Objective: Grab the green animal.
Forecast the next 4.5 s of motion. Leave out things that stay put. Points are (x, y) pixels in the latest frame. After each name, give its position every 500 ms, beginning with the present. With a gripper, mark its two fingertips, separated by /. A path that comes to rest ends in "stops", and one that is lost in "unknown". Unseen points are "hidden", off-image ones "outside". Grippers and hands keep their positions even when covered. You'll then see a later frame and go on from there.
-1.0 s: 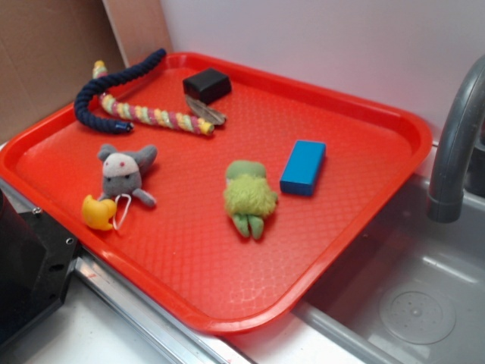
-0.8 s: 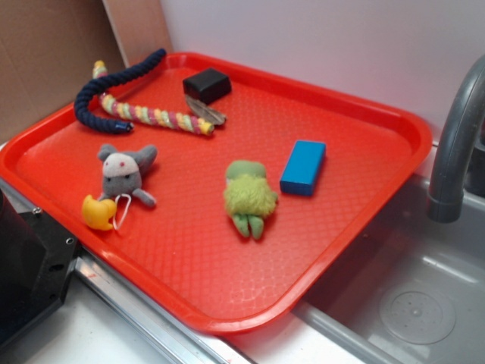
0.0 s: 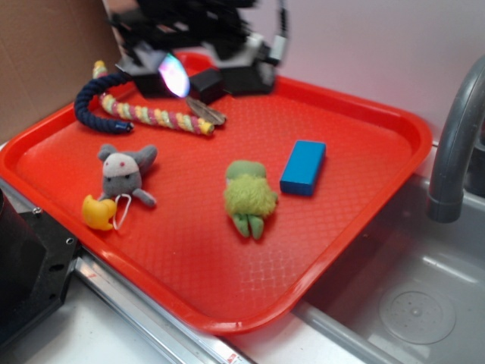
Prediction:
green plush turtle: (249, 197) (249, 197) (249, 197) (247, 197) (249, 196) (249, 196) (240, 191) (212, 153) (155, 17) (100, 4)
black robot gripper: (165, 93)/(244, 90) (175, 106)/(255, 98) (210, 168)/(284, 171) (191, 210)/(254, 222) (170, 128)/(203, 133) (195, 158)/(240, 168) (201, 183)/(247, 198) (170, 171)/(207, 187) (117, 39)/(155, 42) outside

